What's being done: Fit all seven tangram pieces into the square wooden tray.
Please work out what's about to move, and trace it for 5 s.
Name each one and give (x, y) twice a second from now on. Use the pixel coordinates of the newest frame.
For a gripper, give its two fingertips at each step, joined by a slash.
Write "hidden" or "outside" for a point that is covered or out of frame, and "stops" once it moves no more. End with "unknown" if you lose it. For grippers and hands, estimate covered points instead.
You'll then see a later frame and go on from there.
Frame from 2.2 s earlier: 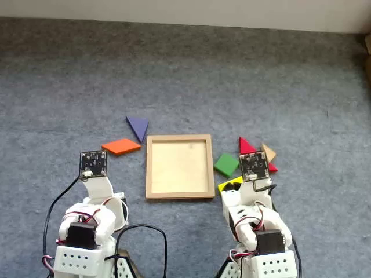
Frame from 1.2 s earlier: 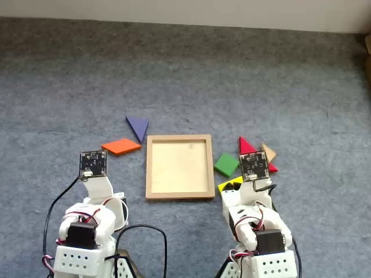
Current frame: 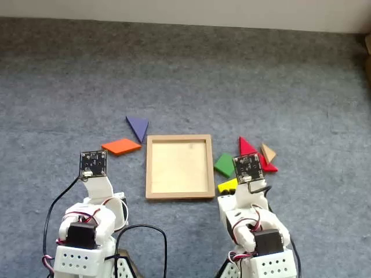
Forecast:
large red triangle: (253, 158) (253, 158) (253, 158) (253, 158) hidden hidden hidden hidden hidden (257, 172) (259, 173)
large yellow triangle: (234, 193) (234, 193) (234, 193) (234, 193) (234, 194) (234, 195) (233, 196) (233, 198) stops
right gripper: (238, 201)/(245, 200) (253, 191)/(260, 190) (257, 170)/(269, 169) (250, 164)/(270, 156) (246, 170)/(267, 156) (243, 174)/(264, 159) (240, 178)/(262, 161) (238, 179)/(260, 162) (243, 175)/(265, 160) (248, 172)/(270, 158) (249, 175)/(270, 160)

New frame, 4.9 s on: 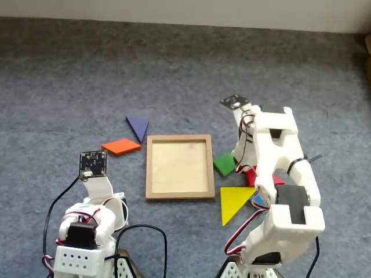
large red triangle: (259, 173) (259, 173) hidden hidden hidden (259, 171) (263, 163) (237, 148) hidden hidden hidden
right gripper: (249, 172)/(271, 158) (246, 186)/(267, 171) (238, 186)/(261, 174) (243, 185)/(264, 171) (247, 182)/(268, 168) (250, 177)/(269, 164) (254, 166)/(270, 155) (229, 154)/(243, 142) (209, 154)/(219, 141) (191, 157)/(197, 142) (186, 162)/(191, 146)

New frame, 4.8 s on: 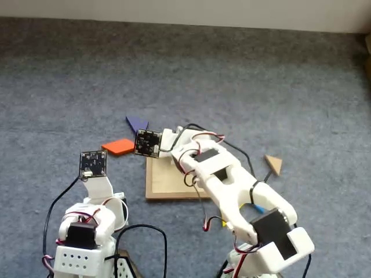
large yellow triangle: (234, 201) (234, 201) (234, 201) (234, 201) (234, 201) hidden (235, 201) (252, 193) (257, 189) stops
small blue triangle: (259, 200) hidden hidden hidden hidden hidden hidden hidden (268, 203) hidden hidden
right gripper: (181, 158)/(184, 142) (194, 169)/(202, 153) (208, 180)/(220, 163) (221, 191)/(238, 173) (225, 212)/(246, 192) (226, 219)/(247, 201) (226, 213)/(245, 198) (245, 197)/(263, 185) (250, 185)/(268, 179) (246, 182)/(268, 179) (243, 178)/(268, 178)

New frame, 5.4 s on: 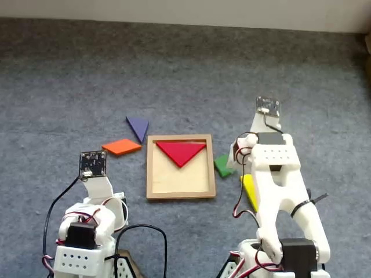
right gripper: (241, 175)/(268, 178) (241, 176)/(268, 181) (242, 176)/(267, 185) (242, 175)/(267, 186) (241, 177)/(267, 187) (240, 181)/(266, 187) stops

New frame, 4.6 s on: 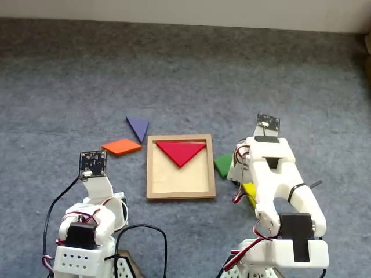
large yellow triangle: (259, 191) (255, 184) (252, 177) (252, 176) (255, 165) (260, 163) hidden (261, 141) (261, 140) (260, 137) (260, 134)
right gripper: (241, 186)/(267, 189) (241, 182)/(266, 186) (242, 179)/(266, 184) (242, 177)/(266, 184) (243, 164)/(267, 170) (248, 163)/(271, 167) (252, 155)/(277, 159) (254, 145)/(279, 149) (251, 136)/(274, 142) (248, 133)/(271, 140) (248, 129)/(271, 136)

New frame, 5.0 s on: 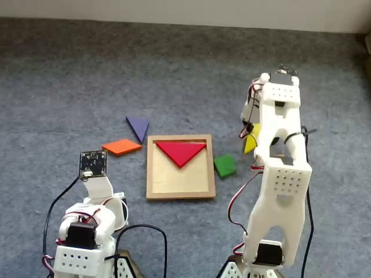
large yellow triangle: (260, 134) (259, 134) (258, 131) (260, 126) (261, 126) (260, 125) (261, 124) (259, 122) (258, 121) (241, 149) (235, 165)
right gripper: (248, 129)/(271, 136) (246, 130)/(268, 133) (246, 129)/(268, 132) (248, 125)/(268, 129) (246, 120)/(267, 130) (248, 118)/(267, 131) (250, 117)/(267, 130) (248, 117)/(267, 125) (246, 117)/(266, 121) (226, 149)/(246, 145) (221, 168)/(240, 160)

